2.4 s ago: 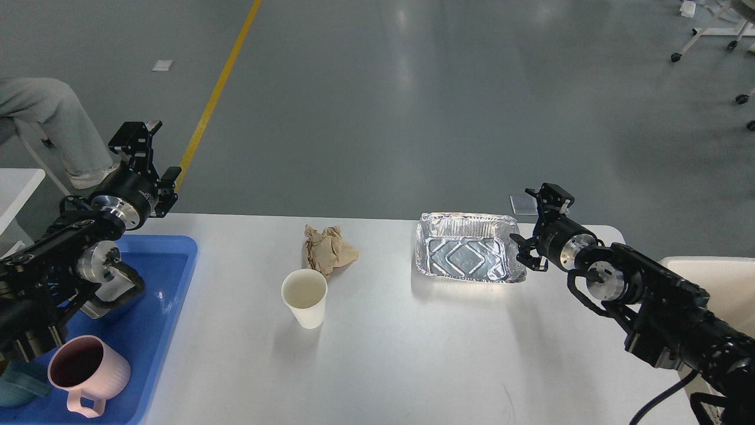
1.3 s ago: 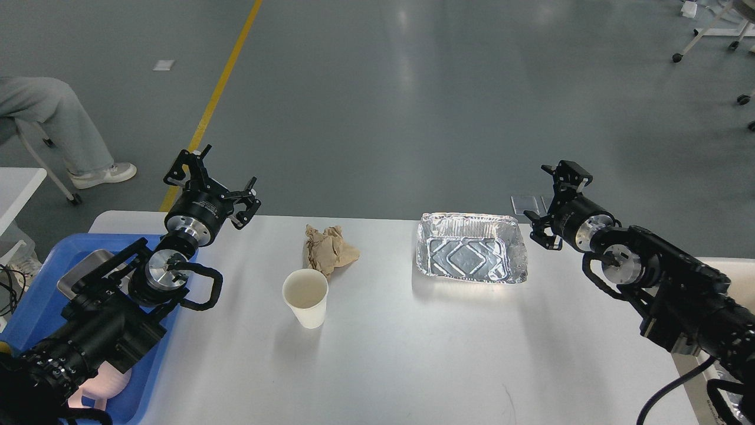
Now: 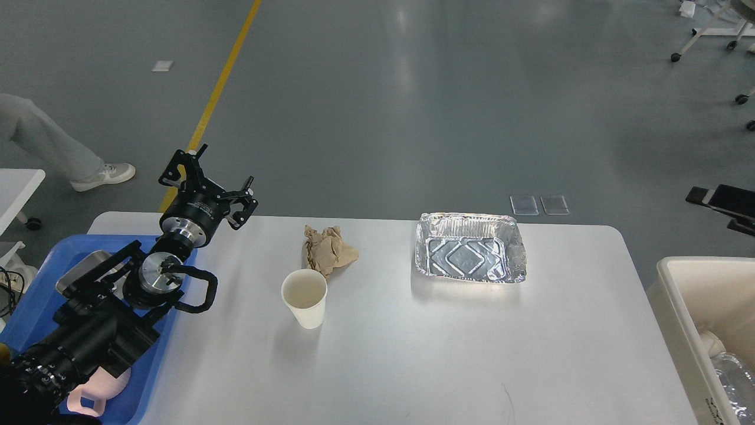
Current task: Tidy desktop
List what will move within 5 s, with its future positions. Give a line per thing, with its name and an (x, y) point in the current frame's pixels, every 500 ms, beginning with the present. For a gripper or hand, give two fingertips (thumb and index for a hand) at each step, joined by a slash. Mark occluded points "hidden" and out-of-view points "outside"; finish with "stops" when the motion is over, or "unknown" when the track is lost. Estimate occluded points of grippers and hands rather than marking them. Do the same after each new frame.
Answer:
aluminium foil tray: (470, 248) (470, 248) (470, 248) (470, 248) (470, 248) (470, 248) (466, 248) (459, 250) (447, 249) (426, 238) (443, 250)
robot's left gripper: (210, 148)/(250, 177) (206, 147)/(246, 177) (186, 142)/(227, 172) (176, 139)/(219, 170) (171, 138)/(213, 168) (172, 138)/(215, 168) (174, 138)/(216, 169) (175, 139)/(217, 170) (170, 138)/(212, 169) stops
robot's right gripper: (687, 189)/(725, 214) (648, 192)/(682, 217) (567, 217)/(601, 237) (516, 228)/(552, 242) (495, 243)/(528, 249) (502, 252)/(528, 254) (511, 250)/(511, 250) (502, 258)/(502, 258) (501, 252)/(501, 252) (463, 252)/(463, 252) (488, 251)/(488, 251)

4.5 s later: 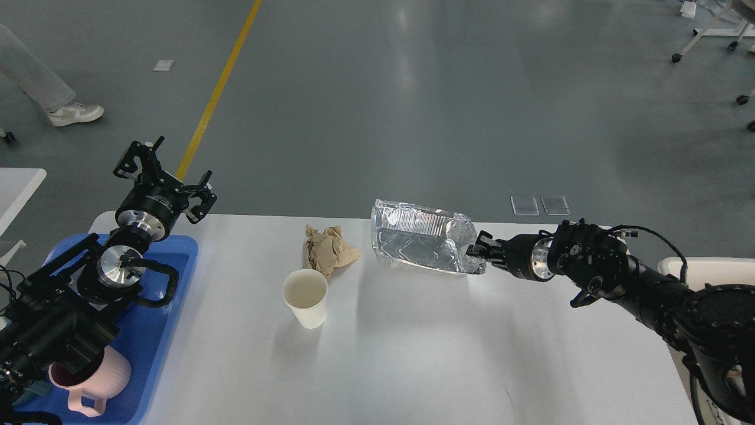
aluminium foil tray: (426, 237) (440, 250) (474, 248) (476, 270) (478, 297) (479, 297) (481, 297) (481, 295) (478, 294) stops
robot's left gripper: (167, 141)/(209, 172) (166, 140)/(208, 171) (162, 140)/(204, 172) (166, 151)/(199, 187) (160, 146)/(194, 182) (152, 156)/(175, 193) (157, 174)/(157, 214) (179, 186)/(153, 217) (183, 233)/(144, 247) (196, 233)/(157, 240) (271, 275)/(237, 276)
robot's right gripper: (465, 250)/(465, 250) (484, 252)/(484, 252) (524, 251)/(524, 251) (520, 270)/(520, 270) (523, 283)/(523, 283) (526, 286)/(526, 286) (527, 287)/(527, 287) (527, 285)/(527, 285) (523, 281)/(523, 281) (519, 282)/(519, 282) (518, 285)/(518, 285)

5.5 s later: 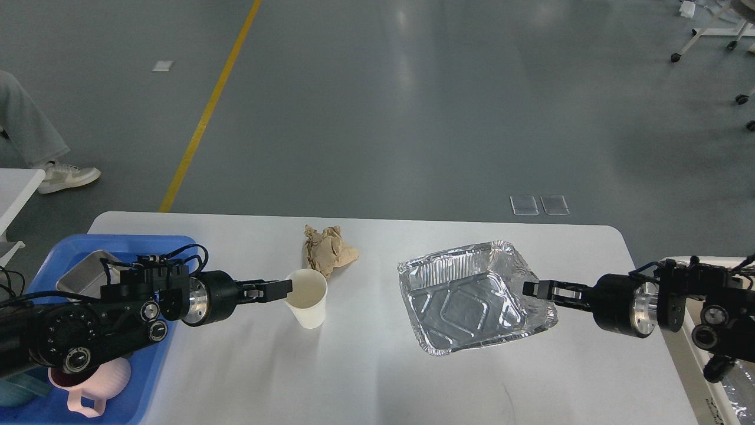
aluminium foil tray: (474, 297) (474, 297) (474, 297) (473, 297) (468, 301) (466, 303) (464, 307) (460, 307) stops
white paper cup: (306, 297) (301, 293) (295, 286) (304, 249) (373, 194) (456, 217) (469, 249) (473, 256) (478, 266) stops
hand on the left: outside outside (30, 141)/(41, 156) (12, 142)/(22, 153) outside outside outside outside outside outside outside
hand on the right: outside outside (20, 112)/(37, 117) (21, 110)/(35, 115) (1, 92)/(10, 90) (2, 88)/(12, 85) outside outside outside outside outside
robot's left gripper: (289, 282)/(261, 282) (292, 293)/(285, 293) (288, 292)/(287, 292) (286, 213)/(285, 213) (375, 180)/(373, 179) (452, 200)/(450, 198) (461, 236)/(459, 234) (472, 244)/(456, 234) (496, 241)/(465, 221) (501, 218)/(464, 199) (435, 189)/(401, 174)
robot's right gripper: (519, 285)/(519, 285) (518, 286)/(518, 286) (519, 285)/(519, 285) (515, 286)/(515, 286) (513, 287)/(513, 287) (511, 289)/(511, 289) (507, 289)/(507, 289) (504, 285)/(504, 285) stops

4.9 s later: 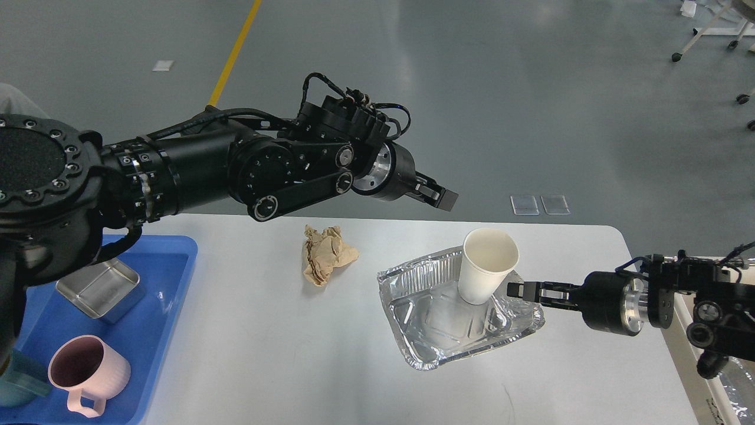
aluminium foil tray: (459, 307) (455, 308) (456, 309) (454, 311) (447, 314) (446, 315) (446, 319) (444, 321) (447, 320) (450, 318) (453, 317)
white paper cup: (487, 266) (483, 267) (484, 269) (481, 271) (476, 273) (474, 274) (473, 277) (471, 279) (474, 279) (477, 279) (481, 277)
robot's left gripper: (451, 196)/(416, 179) (408, 141)/(370, 138) (366, 154)/(332, 156) (288, 139)/(254, 143) (235, 135)/(198, 142) (209, 173)/(173, 180) (131, 184)/(93, 199) (82, 191)/(42, 212) (162, 188)/(125, 204) (263, 202)/(231, 215) (307, 233)/(277, 244)
robot's right gripper: (503, 286)/(503, 286) (499, 287)/(499, 287) (502, 289)/(502, 289) (499, 290)/(499, 290) (492, 292)/(492, 292) (491, 295)/(491, 295) (490, 296)/(490, 296) (487, 300)/(487, 300) (490, 299)/(490, 299) (494, 300)/(494, 300) (498, 297)/(498, 297)

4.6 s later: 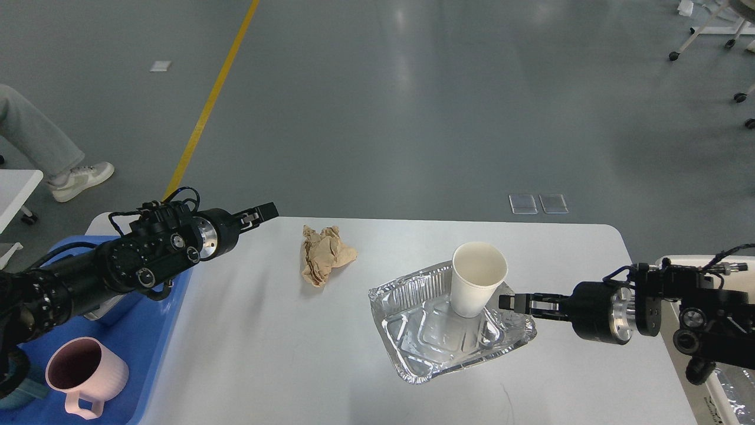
aluminium foil tray: (451, 318) (454, 316) (454, 316) (455, 316) (456, 315) (454, 314) (453, 309) (454, 301) (454, 293) (451, 285) (459, 278)
white paper cup: (478, 279) (481, 276) (481, 276) (482, 276) (483, 275) (481, 274) (481, 269) (481, 261) (482, 254) (478, 246) (485, 242)
crumpled brown paper: (328, 254) (328, 254) (328, 253) (325, 250) (316, 247) (305, 207) (265, 187) (251, 134) (277, 120) (393, 180) (428, 190)
robot's left gripper: (272, 209)/(240, 222) (310, 240)/(281, 250) (321, 264)/(311, 266) (326, 269)/(326, 269) (307, 262)/(307, 262) (296, 209)/(296, 209) (263, 166)/(263, 166) (243, 107)/(243, 107) (275, 92)/(275, 92) (398, 163)/(398, 163) (423, 169)/(423, 169)
robot's right gripper: (495, 299)/(495, 299) (498, 297)/(498, 297) (499, 297)/(499, 297) (500, 297)/(500, 297) (500, 297)/(500, 297) (498, 295)/(498, 295) (498, 290)/(498, 290) (499, 281)/(499, 281) (498, 275)/(498, 275) (497, 266)/(497, 266) (504, 263)/(504, 263)

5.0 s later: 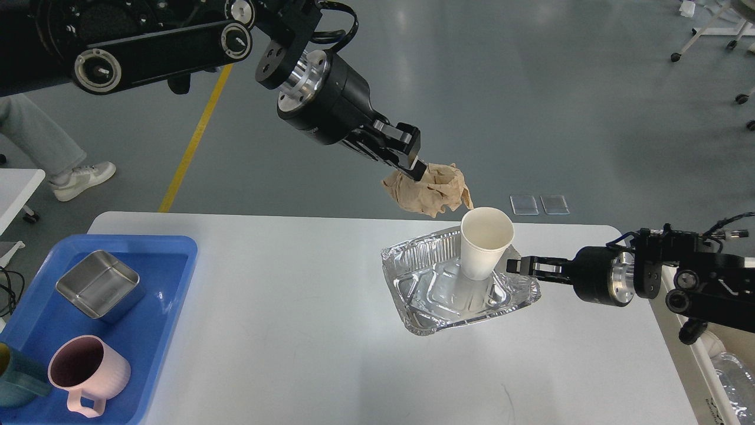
aluminium foil tray: (459, 277) (471, 269) (475, 262) (464, 260) (464, 274) (497, 271) (592, 264) (701, 291) (740, 298) (750, 344) (747, 402)
white paper cup: (485, 242) (497, 236) (500, 228) (487, 227) (474, 259) (500, 279) (593, 271) (707, 296) (743, 309) hidden hidden
crumpled brown paper: (429, 190) (431, 194) (422, 228) (436, 251) (432, 287) (458, 283) (550, 265) (664, 277) (722, 289) (746, 343) (746, 404)
robot's left gripper: (423, 168)/(423, 168) (433, 181)/(433, 181) (419, 212)/(419, 212) (438, 227)/(429, 223) (454, 221)/(429, 212) (461, 172)/(434, 168) (373, 60)/(348, 76) (250, 34)/(237, 67) (201, 40)/(201, 79) (188, 40)/(192, 81) (179, 37)/(184, 80)
robot's right gripper: (504, 263)/(504, 263) (516, 256)/(516, 256) (519, 247)/(519, 247) (503, 247)/(503, 247) (505, 246)/(505, 246) (537, 248)/(537, 248) (654, 263)/(654, 263) outside outside outside outside

